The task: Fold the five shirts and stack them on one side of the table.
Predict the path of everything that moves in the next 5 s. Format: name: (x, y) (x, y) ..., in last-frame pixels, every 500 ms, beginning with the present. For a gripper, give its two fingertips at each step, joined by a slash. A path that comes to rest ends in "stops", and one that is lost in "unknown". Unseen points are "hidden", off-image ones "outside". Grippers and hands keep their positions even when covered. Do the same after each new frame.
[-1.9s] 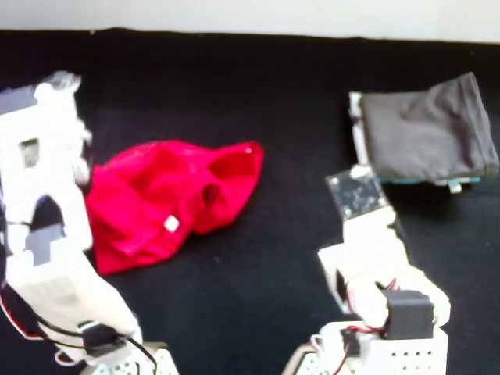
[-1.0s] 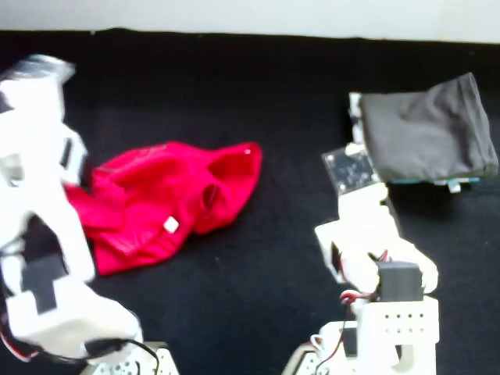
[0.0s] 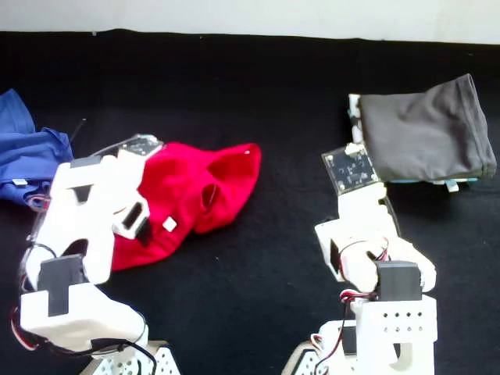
red printed shirt: (156, 204) (151, 204) (142, 204) (124, 205) (105, 206) (96, 206) (94, 207) (91, 207) (91, 207) (110, 203) (146, 193)
left gripper: (145, 245)/(128, 233) (108, 214)/(97, 206) (79, 189)/(72, 185) outside outside outside outside outside outside outside (59, 199)/(52, 195)
right gripper: (348, 234)/(355, 231) (337, 237)/(345, 233) (316, 234)/(327, 229) (257, 212)/(273, 200) (199, 189)/(220, 171) (166, 195)/(189, 173) (150, 218)/(172, 196) (134, 241)/(155, 220) (134, 243)/(140, 237) (182, 208)/(187, 203) (251, 143)/(257, 139)

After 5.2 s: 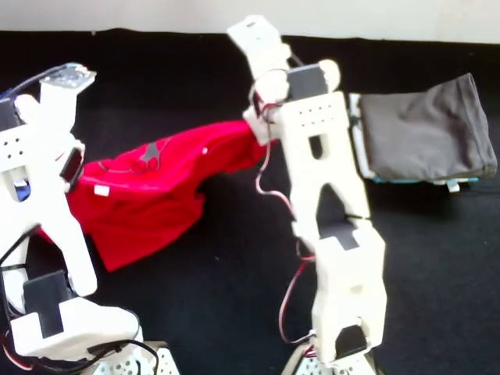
red printed shirt: (153, 191) (199, 159) (214, 158) (228, 154) (238, 144) (204, 184) (130, 231) (127, 232) (138, 224) (173, 204) (208, 184)
left gripper: (67, 189)/(60, 185) (59, 134)/(51, 131) (47, 137)/(39, 134) (33, 135)/(24, 133) (16, 117)/(8, 116) (39, 117)/(29, 114) (50, 140)/(41, 137) (47, 171)/(40, 169) (39, 185)/(32, 184) (63, 188)/(56, 186) (87, 191)/(80, 188)
right gripper: (266, 125)/(273, 122) (335, 65)/(343, 63) (356, 51)/(365, 50) (386, 34)/(396, 33) (442, 7)/(454, 5) (463, 11)/(476, 10) (395, 73)/(412, 67) (233, 171)/(258, 156) (194, 202)/(211, 188) (245, 174)/(256, 165) (295, 145)/(302, 142)

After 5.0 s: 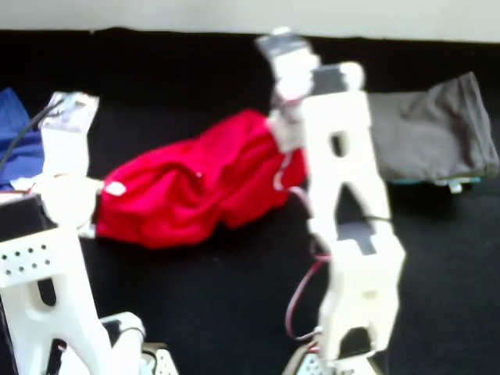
red printed shirt: (208, 184) (228, 192) (245, 199) (245, 200) (245, 198) (245, 199) (245, 199) (246, 197) (247, 195) (247, 187) (255, 180)
left gripper: (87, 191)/(80, 188) (110, 198)/(103, 196) (127, 204)/(120, 202) (127, 204)/(120, 202) (128, 203)/(121, 200) (129, 202)/(122, 199) (129, 202)/(122, 199) (129, 202)/(122, 199) (129, 202)/(122, 199) (118, 187)/(111, 185) (93, 170)/(85, 167)
right gripper: (295, 145)/(302, 142) (310, 158)/(330, 153) (309, 173)/(338, 165) (253, 194)/(276, 182) (263, 191)/(278, 183) (256, 198)/(274, 190) (262, 199)/(269, 196) (267, 188)/(274, 185) (273, 169)/(280, 166) (301, 125)/(309, 123) (356, 86)/(368, 83)

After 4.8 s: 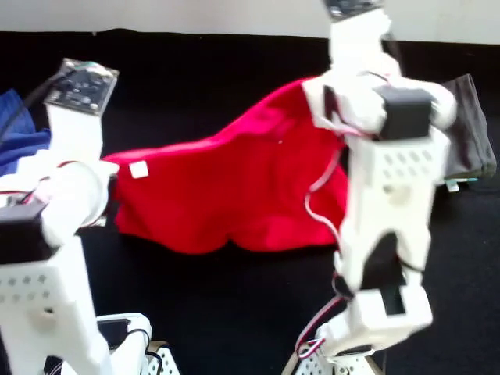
red printed shirt: (247, 177) (266, 185) (286, 192) (287, 214) (265, 213) (241, 177) (229, 169) (233, 181) (237, 193) (238, 197) (237, 198)
left gripper: (102, 166)/(95, 163) (79, 175)/(69, 172) (56, 185)/(44, 180) (32, 221)/(19, 210) (46, 193)/(34, 184) (90, 114)/(82, 112) (105, 109)/(98, 106) (115, 166)/(108, 163) (125, 224)/(118, 221) (133, 243)/(126, 240) (139, 252)/(132, 249)
right gripper: (337, 88)/(346, 86) (385, 83)/(402, 80) (432, 77)/(458, 74) (460, 118)/(486, 119) (425, 97)/(443, 102) (350, 33)/(361, 32) (335, 62)/(344, 60) (334, 123)/(342, 121) (333, 185)/(341, 182) (337, 207)/(345, 205) (343, 219)/(351, 217)

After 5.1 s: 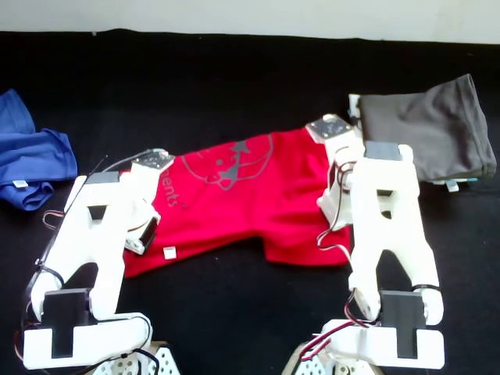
red printed shirt: (237, 198) (237, 199) (237, 201) (235, 200) (234, 201) (228, 193) (222, 186) stops
left gripper: (141, 254)/(134, 251) (142, 257)/(135, 254) (142, 260)/(134, 255) (137, 252)/(108, 235) (135, 224)/(103, 209) (128, 186)/(104, 176) (118, 173)/(98, 163) (110, 176)/(88, 165) (121, 207)/(99, 198) (132, 238)/(110, 231) (133, 239)/(110, 232)
right gripper: (345, 222)/(352, 220) (344, 223)/(353, 220) (344, 232)/(359, 227) (338, 212)/(367, 201) (322, 182)/(355, 173) (310, 169)/(336, 162) (308, 162)/(331, 156) (312, 148)/(337, 141) (306, 165)/(332, 156) (300, 181)/(327, 171) (316, 208)/(337, 198)

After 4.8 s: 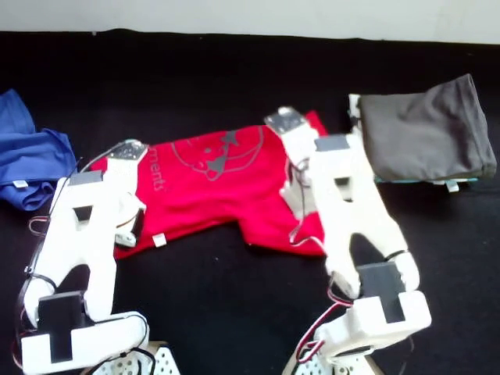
red printed shirt: (220, 185) (220, 184) (220, 184) (220, 184) (220, 184) (220, 184) (219, 184) (214, 179) (209, 175) stops
left gripper: (132, 238)/(110, 231) (134, 239)/(110, 232) (131, 227)/(108, 223) (131, 226)/(108, 221) (140, 228)/(117, 223) (142, 238)/(118, 234) stops
right gripper: (305, 209)/(329, 198) (333, 206)/(349, 199) (333, 202)/(350, 195) (337, 215)/(354, 208) (333, 217)/(354, 207) (305, 249)/(323, 232) (305, 239)/(314, 231) (309, 198)/(317, 192) (312, 158)/(319, 153) (310, 159)/(322, 152) (308, 160)/(325, 150)

